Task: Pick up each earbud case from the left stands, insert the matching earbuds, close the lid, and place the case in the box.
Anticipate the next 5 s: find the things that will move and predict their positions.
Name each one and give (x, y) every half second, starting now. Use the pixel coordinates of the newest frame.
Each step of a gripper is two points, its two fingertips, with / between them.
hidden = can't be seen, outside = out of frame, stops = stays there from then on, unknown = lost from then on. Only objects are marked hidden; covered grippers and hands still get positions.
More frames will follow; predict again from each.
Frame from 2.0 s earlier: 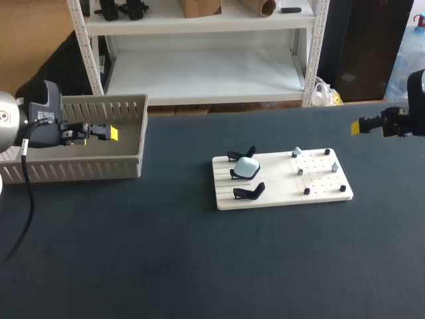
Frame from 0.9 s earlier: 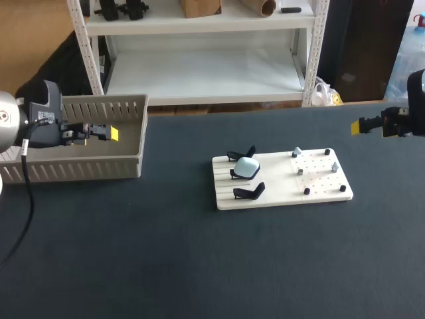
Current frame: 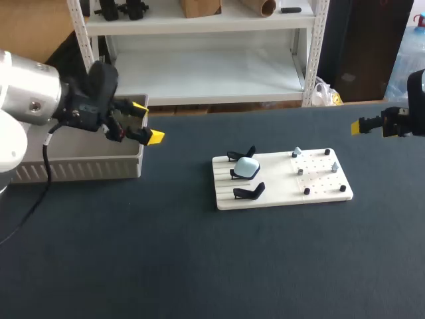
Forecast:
robot's left gripper: (145, 114)/(160, 136) (181, 119)/(184, 148) (208, 136)/(208, 161) (217, 151)/(217, 163) (225, 160)/(226, 171) (233, 161)/(233, 173) (237, 162)/(238, 173) (242, 163)/(242, 172) stops

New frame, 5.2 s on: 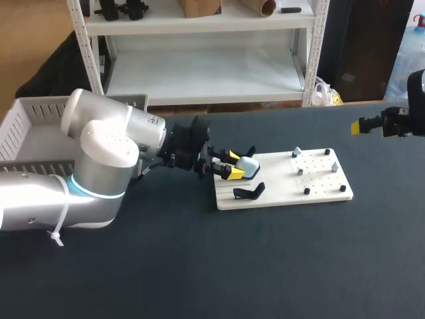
light blue earbud case: (247, 167) (248, 159) (249, 151) (250, 144) (253, 143) (256, 143) (258, 144) (256, 152) stops
robot's left gripper: (241, 163)/(242, 173) (242, 165)/(243, 171) (242, 149)/(242, 155) (247, 143)/(247, 151) (246, 143)/(247, 151) (253, 143)/(253, 151) (255, 144)/(256, 152) (253, 152)/(254, 159) stops
robot's right gripper: (354, 130)/(383, 133) (354, 130)/(383, 133) (354, 130)/(383, 133) (354, 130)/(383, 133) (354, 130)/(383, 133) (354, 133)/(384, 135) (337, 146)/(365, 142) (310, 163)/(337, 152) (292, 169)/(321, 159) (272, 168)/(302, 159) (263, 162)/(292, 154)

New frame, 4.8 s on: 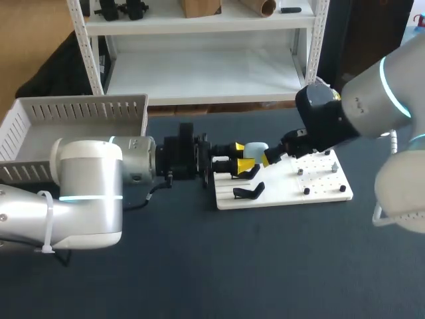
robot's right gripper: (266, 163)/(296, 155) (261, 160)/(291, 153) (260, 158)/(290, 152) (260, 152)/(290, 146) (275, 134)/(306, 127) (322, 141)/(355, 128) (335, 162)/(363, 147) (331, 170)/(354, 156) (331, 169)/(346, 161) (332, 170)/(345, 163) (334, 171)/(343, 166)

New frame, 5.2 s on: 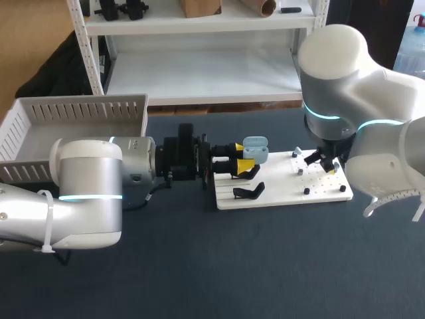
light blue earbud: (336, 166) (334, 160) (332, 155) (331, 149) (316, 148) (305, 148) (292, 151) (276, 146) (260, 141) stops
robot's right gripper: (334, 170)/(343, 166) (336, 170)/(342, 167) (336, 163)/(342, 160) (327, 153)/(334, 149) (313, 152)/(321, 148) (302, 151)/(310, 148) (290, 154)/(298, 153) (273, 156)/(281, 156) (261, 145)/(269, 146) (265, 141)/(273, 142) (259, 140)/(267, 141)

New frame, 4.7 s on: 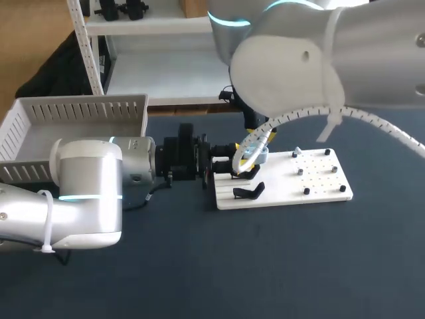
light blue earbud: (261, 136) (259, 140) (257, 145) (256, 145) (254, 146) (253, 148) stops
robot's right gripper: (263, 137)/(270, 139) (258, 143)/(266, 144) (258, 147)/(266, 148) (257, 148)/(265, 149) (256, 147)/(264, 147) (259, 147)/(267, 148) (259, 149)/(267, 150) (255, 130)/(274, 134) (295, 111)/(319, 116) (306, 124)/(324, 130) (293, 139)/(310, 144)

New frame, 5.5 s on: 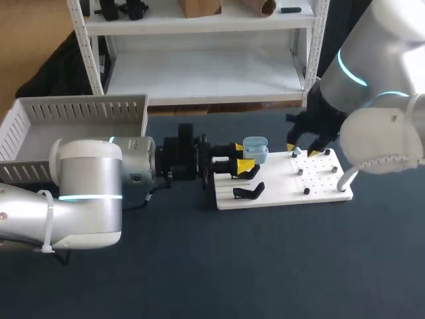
light blue earbud: (297, 151) (297, 151) (297, 151) (298, 151) (298, 149) (298, 148) (300, 146) (317, 133) (328, 119) (318, 115) (312, 115)
robot's right gripper: (292, 150)/(309, 154) (293, 150)/(307, 154) (296, 150)/(307, 154) (295, 150)/(305, 154) (296, 151)/(305, 154) (296, 152)/(302, 154) (298, 147)/(304, 149) (314, 137)/(320, 140) (325, 118)/(333, 120) (309, 116)/(317, 115) (304, 116)/(312, 116)

